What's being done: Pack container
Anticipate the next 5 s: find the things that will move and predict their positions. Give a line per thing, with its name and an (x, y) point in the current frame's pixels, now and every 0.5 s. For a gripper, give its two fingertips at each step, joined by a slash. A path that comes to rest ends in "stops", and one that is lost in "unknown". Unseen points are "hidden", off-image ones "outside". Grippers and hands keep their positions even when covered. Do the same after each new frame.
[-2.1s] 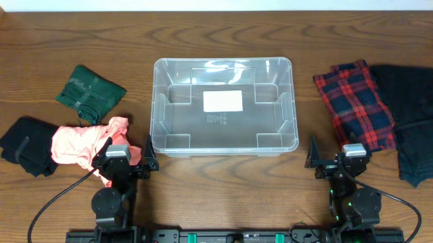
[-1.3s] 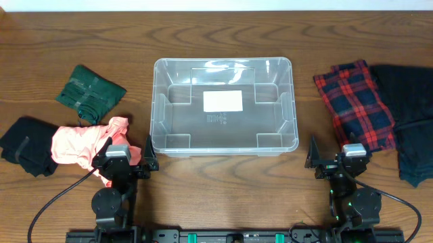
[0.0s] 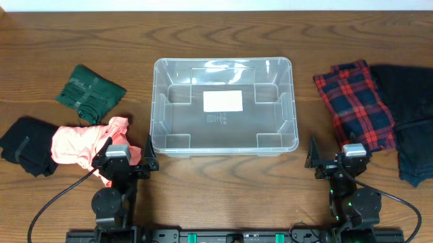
red plaid garment: (355, 106) (355, 106) (355, 106) (355, 106) (355, 106) (355, 106) (355, 105) (354, 101) (259, 49) (203, 94) (213, 113)
robot's left gripper: (112, 137)/(148, 136) (112, 137)/(148, 136) (113, 138)/(148, 136) (103, 126)/(141, 122) (111, 118)/(147, 113) (112, 117)/(148, 112) (112, 117)/(148, 112) (112, 117)/(148, 112) (101, 128)/(137, 119) (80, 141)/(115, 124) (80, 141)/(115, 124)
robot's right gripper: (312, 136)/(349, 134) (312, 136)/(349, 134) (314, 135)/(351, 134) (330, 114)/(371, 117) (319, 99)/(358, 97) (325, 122)/(357, 116) (342, 115)/(360, 111) (346, 104)/(350, 103) (274, 57)/(278, 55) (213, 113)/(216, 109) (212, 112)/(232, 84)

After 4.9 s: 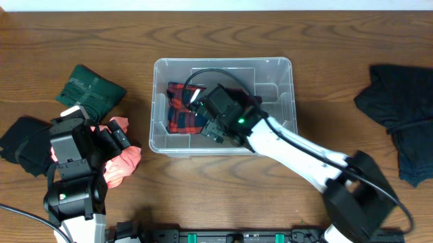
large black garment: (405, 107) (405, 107) (405, 107) (405, 107) (404, 107) (393, 87) (353, 64) (297, 79) (241, 95) (227, 103) (230, 102)
robot's right gripper: (210, 124)/(227, 96) (325, 76)/(364, 65) (373, 116)/(410, 112) (380, 120)/(416, 118) (393, 119)/(405, 119) (396, 102)/(404, 102) (321, 58)/(328, 54) (237, 105)/(241, 100) (231, 115)/(234, 111) (229, 126)/(231, 123) (228, 118)/(248, 89)

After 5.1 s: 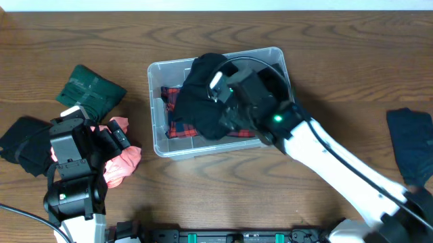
navy folded garment: (412, 146) (412, 146) (412, 146) (412, 146) (412, 146) (412, 146) (412, 146) (412, 145) (395, 130) (316, 74) (257, 65)
robot's right gripper: (224, 107)/(245, 78) (214, 62)/(215, 61) (209, 83)/(210, 83) (215, 83)/(232, 73) (331, 80)/(371, 79) (372, 128)/(410, 133) (387, 144)/(422, 151) (408, 154)/(416, 157) (402, 142)/(402, 142) (355, 69)/(355, 69) (230, 73)/(230, 73)

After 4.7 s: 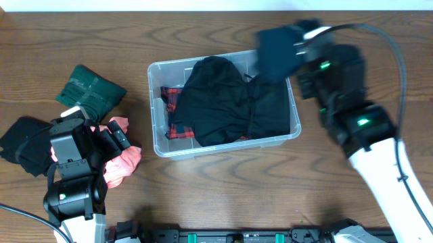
navy folded garment: (284, 51) (238, 74) (193, 97) (178, 109) (183, 113) (183, 109) (184, 109) (185, 109) (186, 109) (188, 109) (189, 110)
robot's left gripper: (80, 141)/(116, 125) (80, 141)/(116, 125) (81, 142)/(116, 125) (81, 142)/(116, 126) (81, 142)/(116, 126) (81, 142)/(116, 126) (81, 142)/(116, 126) (81, 142)/(116, 126) (81, 142)/(116, 126) (73, 147)/(105, 126) (67, 173)/(82, 143)
robot's right gripper: (301, 57)/(301, 57) (209, 87)/(209, 87) (195, 105)/(202, 97) (193, 75)/(201, 66) (182, 116)/(184, 112) (214, 75)/(222, 68) (286, 93)/(289, 93) (284, 128)/(288, 127) (282, 137)/(288, 136) (292, 110)/(309, 108) (310, 109)/(327, 108)

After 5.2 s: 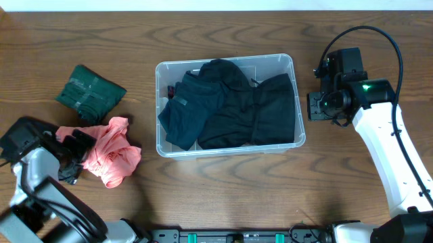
pink garment: (101, 149) (110, 144) (115, 98) (216, 89) (263, 104) (270, 107) (269, 107) (267, 108) stops
robot's left gripper: (79, 166)/(94, 139) (99, 142)/(99, 141) (91, 96)/(93, 95) (218, 87)/(219, 88) (271, 103)/(272, 104) (254, 93)/(271, 100) (245, 81)/(269, 96) (260, 93)/(281, 112) (251, 80)/(274, 100) (141, 80)/(179, 86) (53, 109)/(81, 88)
robot's right gripper: (309, 108)/(327, 108) (310, 109)/(327, 108) (313, 107)/(328, 107) (360, 102)/(378, 110) (360, 104)/(378, 112) (359, 105)/(377, 113) (359, 105)/(377, 112) (357, 104)/(375, 112) stops

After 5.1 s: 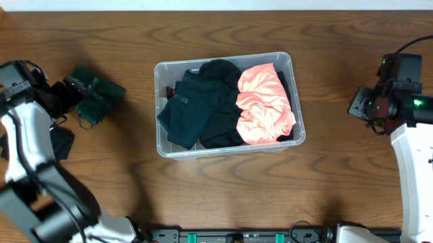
green folded garment: (91, 94) (91, 94) (97, 81) (128, 72) (209, 85) (234, 106) (234, 111) stops
small black folded garment: (37, 145) (37, 145) (37, 145) (37, 145) (37, 145) (37, 145) (37, 145) (39, 142) (43, 137) (47, 132) (79, 95)
robot's left gripper: (58, 111)/(83, 90) (82, 109)/(102, 92) (98, 94)/(99, 93) (103, 64)/(104, 64) (213, 99)/(213, 99) (226, 112)/(228, 113) (154, 82)/(186, 94) (15, 119)/(49, 96) (14, 163)/(31, 135) (40, 141)/(42, 137) (69, 106)/(69, 105)

